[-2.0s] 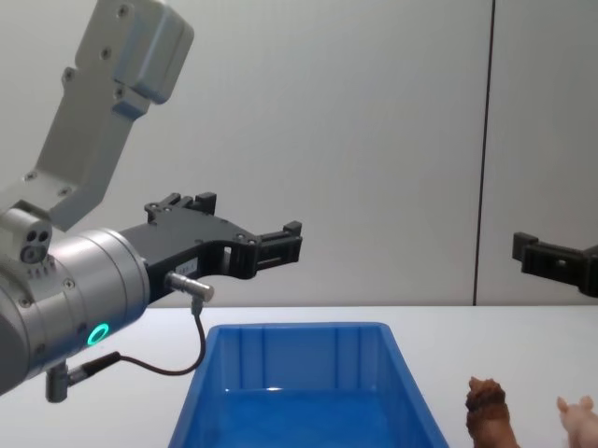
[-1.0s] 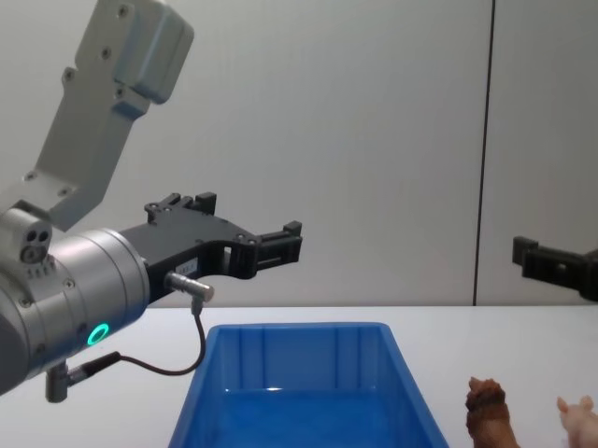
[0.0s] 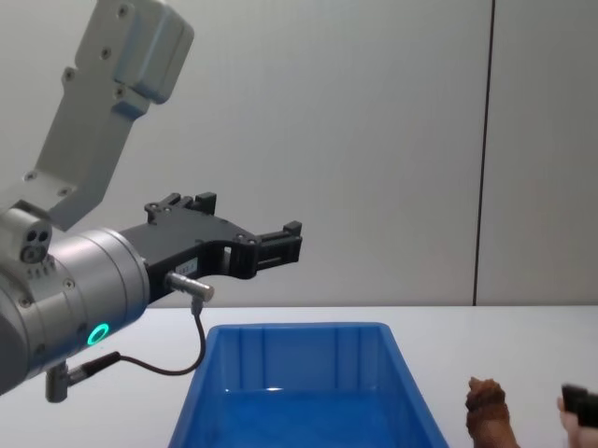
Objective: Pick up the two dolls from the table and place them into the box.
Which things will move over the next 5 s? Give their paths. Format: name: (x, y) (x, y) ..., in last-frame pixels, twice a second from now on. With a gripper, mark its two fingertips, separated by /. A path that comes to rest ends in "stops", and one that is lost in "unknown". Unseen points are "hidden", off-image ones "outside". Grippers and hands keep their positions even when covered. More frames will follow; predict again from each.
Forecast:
pink toy pig: (585, 430) (585, 430) (583, 416) (578, 379) (519, 283) (425, 252) (333, 413) (292, 445) stops
right gripper: (572, 399)/(596, 371) (576, 445)/(596, 415) outside (581, 404)/(596, 388) (515, 301)/(550, 287) (421, 267)/(453, 254) (362, 295)/(420, 273) (371, 311)/(437, 286) (422, 333)/(491, 307) (467, 398)/(540, 368) (478, 441)/(553, 427)

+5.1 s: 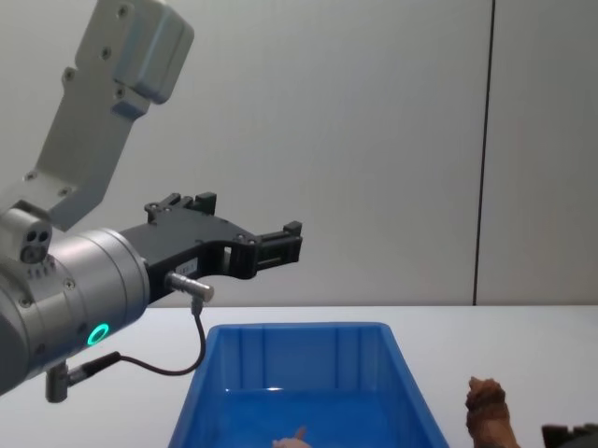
pink toy pig: (292, 445) (292, 445) (292, 445) (292, 445) (292, 445) (288, 445) (284, 446) (279, 446) stops
brown toy lion: (491, 423) (495, 425) (493, 375) (428, 391) (363, 407) (344, 415) (337, 420) (329, 425) stops
left gripper: (207, 202)/(293, 232) (207, 202)/(293, 232) (207, 202)/(293, 232) (207, 202)/(293, 232) (207, 202)/(293, 232) (196, 207)/(283, 238) (183, 213)/(270, 245) (169, 220)/(258, 252) (97, 282)/(193, 315) (49, 367)/(146, 399) outside
right gripper: (478, 446)/(554, 438) (507, 446)/(541, 446) (499, 405)/(531, 393) (420, 354)/(458, 341) (340, 303)/(385, 289) (352, 299)/(404, 280) (388, 305)/(446, 282) (423, 312)/(488, 284) (437, 316)/(503, 285) (440, 316)/(507, 286) (441, 316)/(507, 286)

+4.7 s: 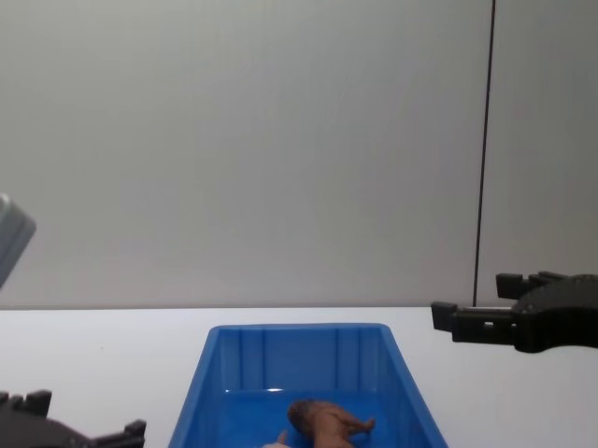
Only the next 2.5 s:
round blue toy: hidden hidden hidden hidden (206, 291) (256, 357)
left gripper: (40, 401)/(136, 432) outside outside outside (176, 283)/(237, 302) (237, 240)/(312, 271)

